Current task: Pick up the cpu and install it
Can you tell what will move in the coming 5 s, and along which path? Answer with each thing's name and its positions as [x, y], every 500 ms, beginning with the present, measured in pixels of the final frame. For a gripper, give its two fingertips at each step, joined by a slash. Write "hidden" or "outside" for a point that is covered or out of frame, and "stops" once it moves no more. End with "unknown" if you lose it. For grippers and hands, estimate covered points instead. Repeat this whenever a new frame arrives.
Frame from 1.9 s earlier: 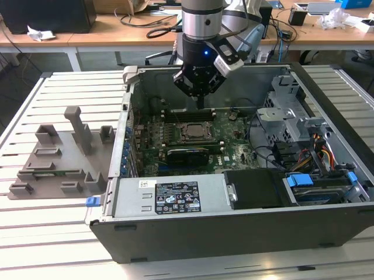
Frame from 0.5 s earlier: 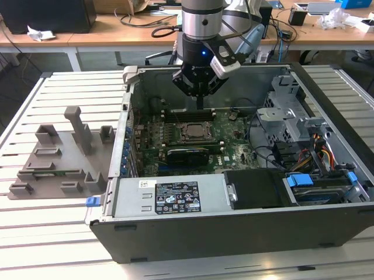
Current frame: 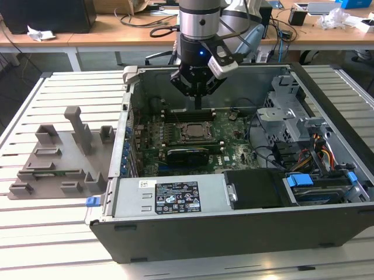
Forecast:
gripper: [199, 110]/[198, 110] [196, 110]/[196, 110] [191, 110]/[191, 110] [188, 111]/[188, 111] [186, 111]/[186, 111] [184, 111]/[184, 111] [181, 111]/[181, 111] [180, 111]/[180, 111] [179, 111]/[178, 111] [176, 111]/[176, 111] [175, 110]/[174, 110]

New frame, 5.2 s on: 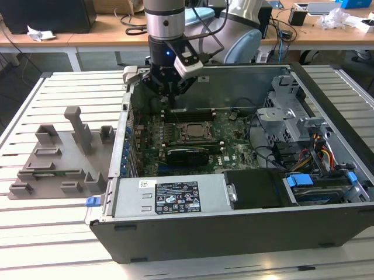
metal CPU socket lever: [177, 118] [177, 118] [177, 117] [177, 117] [178, 117] [182, 117] [187, 117] [192, 117] stops
gripper: [173, 109]/[173, 109] [169, 108]/[169, 108] [167, 106]/[166, 106] [168, 107]/[168, 107] [172, 107]/[172, 107] [175, 107]/[175, 107] [180, 107]/[180, 107] [183, 107]/[183, 107] [184, 108]/[183, 108] [184, 111]/[184, 111] [186, 114]/[186, 114]

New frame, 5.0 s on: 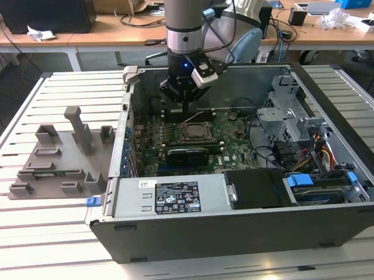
gripper: [186, 114]/[186, 114] [187, 117]/[187, 117] [188, 118]/[188, 118] [190, 119]/[190, 119] [192, 119]/[192, 119] [195, 120]/[195, 120] [198, 121]/[198, 121] [200, 122]/[200, 122] stops

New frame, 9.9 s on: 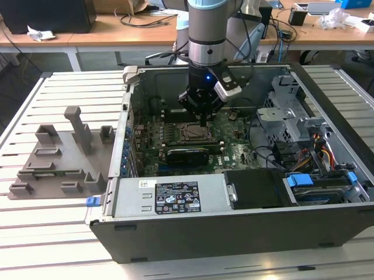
gripper: [203, 127]/[203, 127] [203, 126]/[203, 126] [204, 123]/[203, 123] [204, 121]/[204, 121] [204, 118]/[204, 118] [204, 115]/[204, 115] [204, 114]/[204, 114] [204, 114]/[204, 114] [204, 114]/[204, 114] [204, 116]/[204, 116] [205, 120]/[205, 120]

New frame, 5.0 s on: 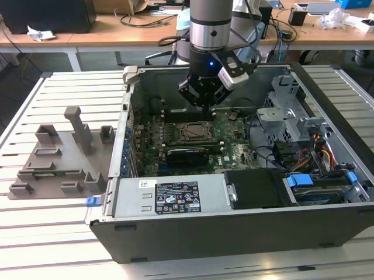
gripper: [205, 120]/[205, 120] [205, 123]/[204, 123] [204, 126]/[204, 126] [202, 135]/[202, 135] [202, 137]/[202, 137] [200, 139]/[200, 139] [198, 143]/[198, 143] [196, 144]/[195, 144] [201, 145]/[201, 145] [202, 143]/[202, 143] [203, 140]/[202, 140]

